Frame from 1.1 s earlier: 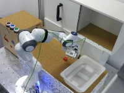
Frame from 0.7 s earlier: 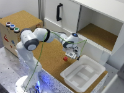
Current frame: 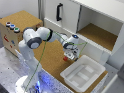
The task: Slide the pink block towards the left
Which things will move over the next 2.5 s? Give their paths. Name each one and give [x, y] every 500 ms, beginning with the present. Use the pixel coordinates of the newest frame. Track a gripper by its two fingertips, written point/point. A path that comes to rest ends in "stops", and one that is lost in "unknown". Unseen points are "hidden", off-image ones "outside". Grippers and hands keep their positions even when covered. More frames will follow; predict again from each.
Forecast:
pinkish-red block: [65, 59] [65, 59] [64, 58] [62, 56] [58, 54] [55, 53]
gripper: [70, 57]/[70, 57] [69, 58]/[69, 58] [67, 58]/[67, 58] [64, 54]/[64, 54] [61, 52]/[61, 52] [56, 50]/[56, 50]

